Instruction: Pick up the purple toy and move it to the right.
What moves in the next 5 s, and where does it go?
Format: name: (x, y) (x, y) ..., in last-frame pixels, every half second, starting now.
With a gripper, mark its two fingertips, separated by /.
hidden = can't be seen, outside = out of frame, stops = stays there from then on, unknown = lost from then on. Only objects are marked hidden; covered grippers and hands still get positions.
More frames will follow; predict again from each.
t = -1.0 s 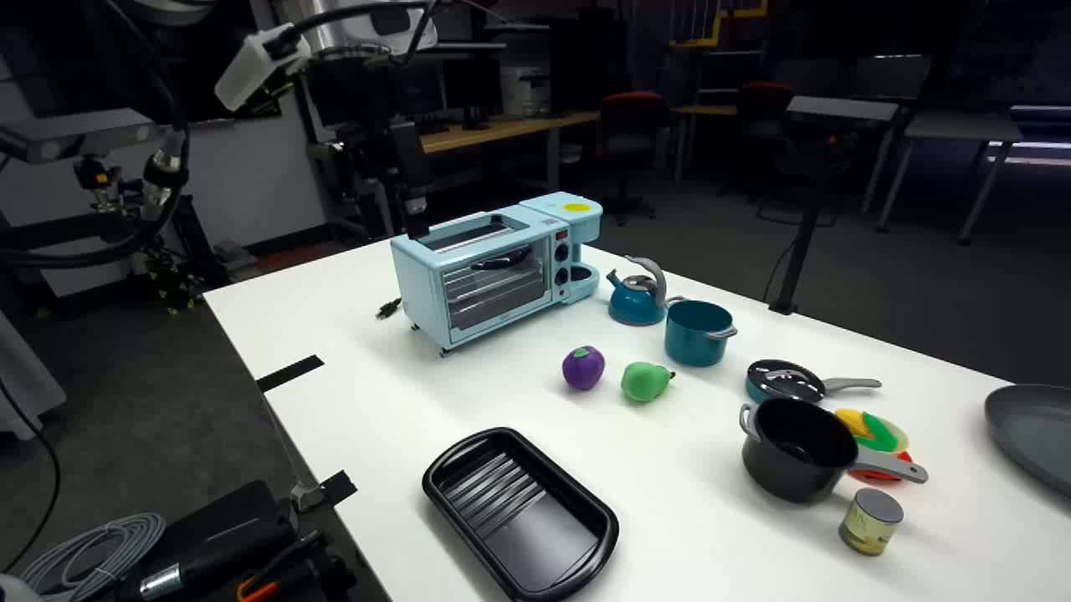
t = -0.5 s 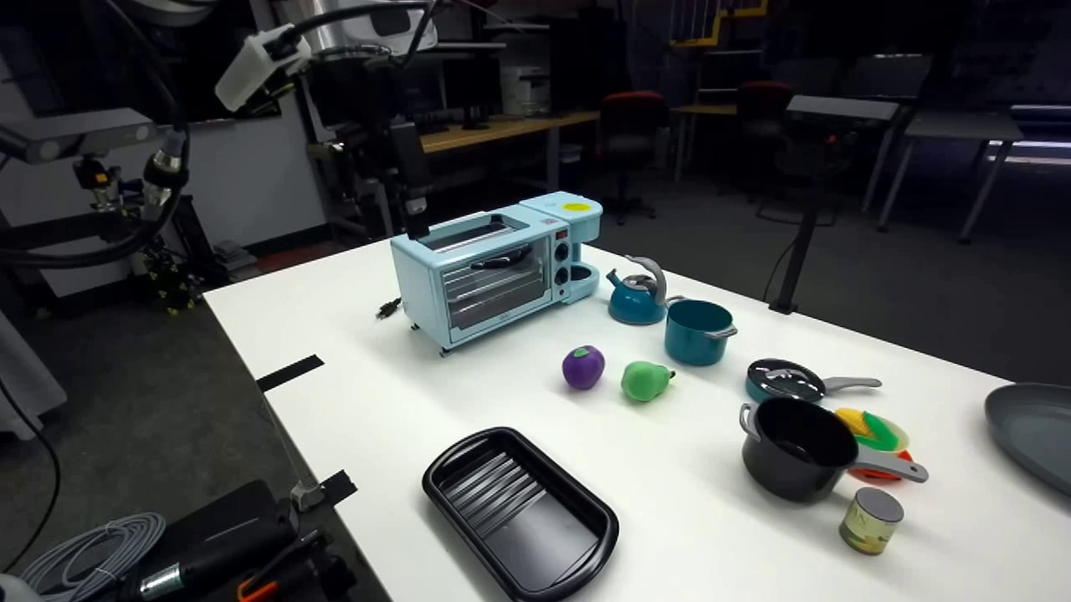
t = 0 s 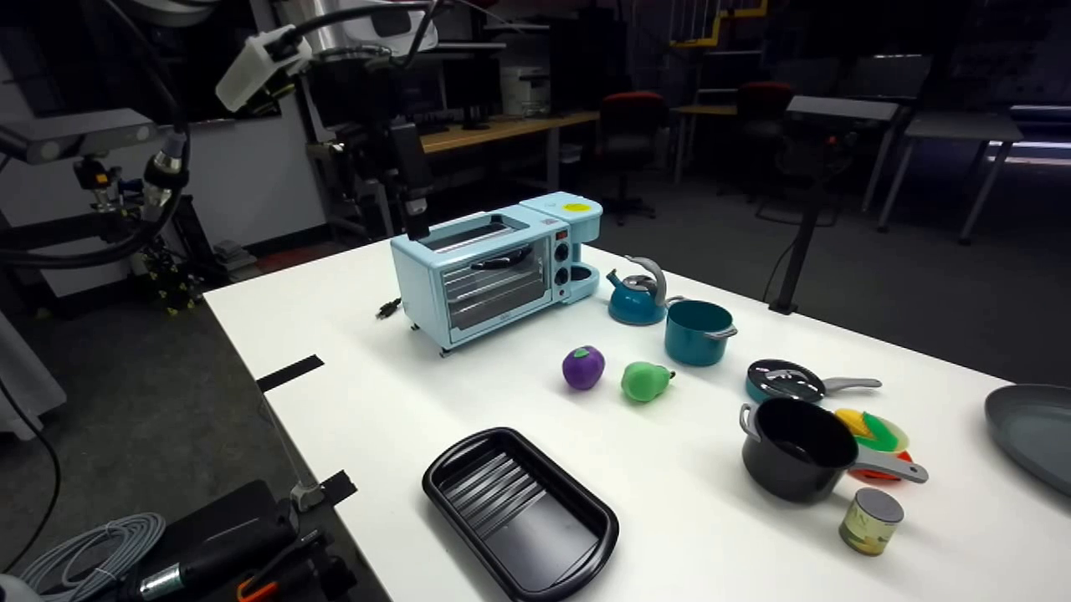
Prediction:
purple plush toy: (582, 368) (582, 368) (582, 368) (582, 368) (582, 368) (582, 368) (582, 368) (582, 368) (582, 368) (585, 369) (607, 353)
robot gripper: (375, 231)/(418, 234) (424, 240)/(466, 242) (485, 251)/(530, 253) (530, 247)/(577, 251) (537, 244)/(585, 248) (556, 255)/(606, 260) (566, 293)/(618, 302) (557, 320)/(608, 331) (560, 337)/(610, 349) (565, 355)/(611, 366) (588, 347)/(626, 358)

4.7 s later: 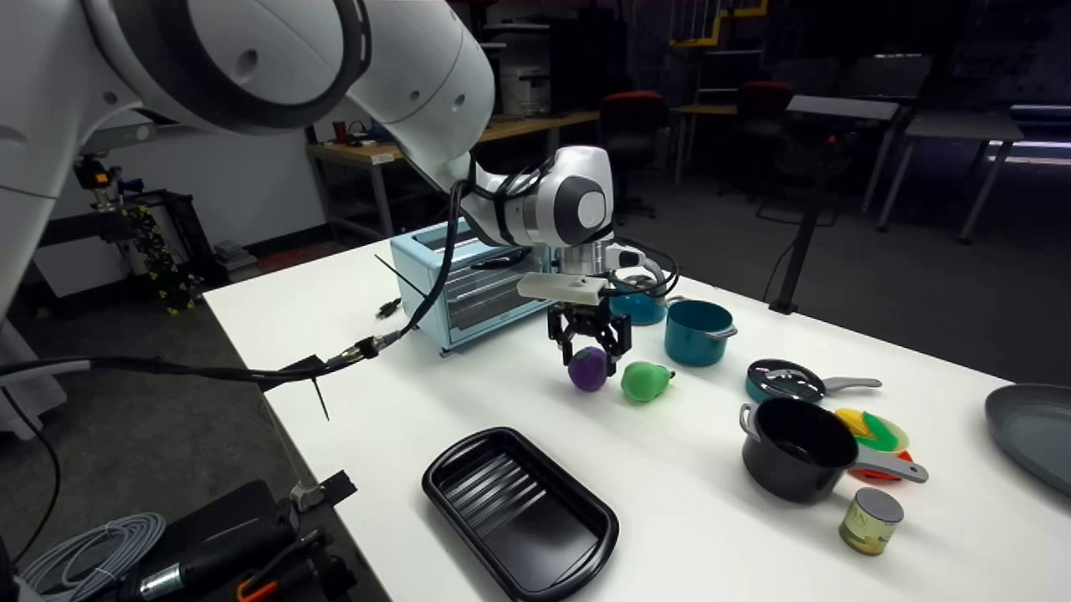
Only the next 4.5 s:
purple plush toy: (587, 370) (624, 338) (661, 306) (698, 286) (735, 313) (771, 339) (800, 376) (796, 389) (781, 383) (758, 385)
robot gripper: (567, 365)/(611, 375) (607, 332)/(640, 343) (646, 300)/(669, 311) (684, 279)/(700, 292) (718, 305)/(736, 319) (751, 331)/(771, 347) (778, 366)/(800, 384) (775, 380)/(797, 397) (757, 372)/(790, 392) (742, 357)/(802, 380)

